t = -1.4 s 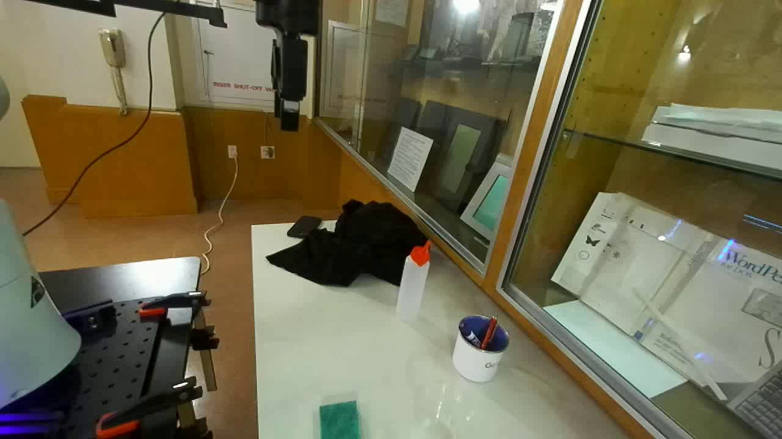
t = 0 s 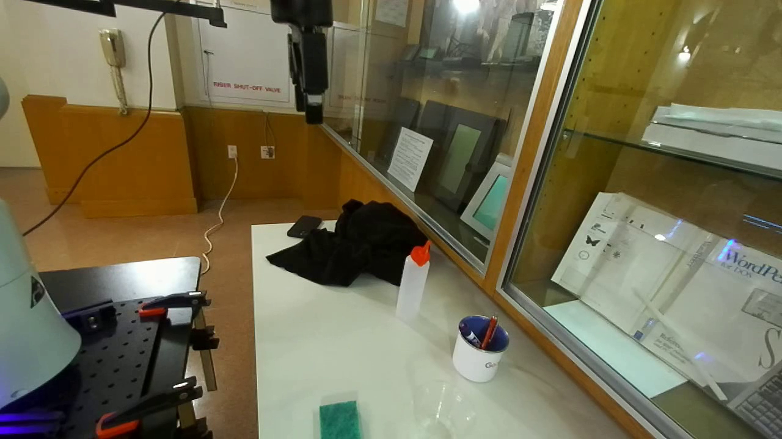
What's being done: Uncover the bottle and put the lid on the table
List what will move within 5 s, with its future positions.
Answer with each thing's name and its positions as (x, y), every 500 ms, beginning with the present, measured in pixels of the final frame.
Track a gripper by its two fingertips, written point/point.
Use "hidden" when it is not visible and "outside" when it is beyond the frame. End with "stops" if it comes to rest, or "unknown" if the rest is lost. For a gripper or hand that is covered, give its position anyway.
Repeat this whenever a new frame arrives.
red nozzle lid: (420, 254) (420, 254) (420, 254) (420, 254) (420, 254) (420, 254) (420, 254) (420, 254) (423, 250) (427, 239) (424, 222)
gripper: (317, 124)/(306, 112) (372, 133)/(356, 119) (415, 173)/(398, 155) (431, 213)/(415, 193) (434, 224)/(418, 203) (437, 229)/(421, 208) (431, 245)/(417, 223) (426, 257)/(416, 237) (423, 255)/(420, 249) (425, 247)/(424, 246) (420, 224)/(419, 223)

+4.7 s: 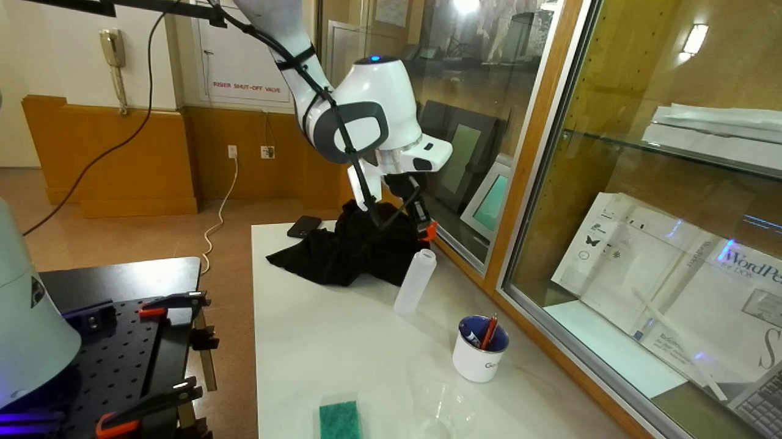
red nozzle lid: (428, 232) (419, 219) (399, 232) (374, 253) (363, 292) (362, 310) (363, 328) (363, 333) (363, 338) stops
gripper: (424, 236)/(423, 235) (416, 222)/(416, 221) (390, 228)/(390, 228) (362, 249)/(363, 248) (348, 294)/(349, 293) (348, 307)/(349, 306) (353, 327)/(354, 327) (351, 345)/(351, 345) (351, 342)/(355, 337) (335, 297)/(344, 287) (332, 270)/(335, 250)

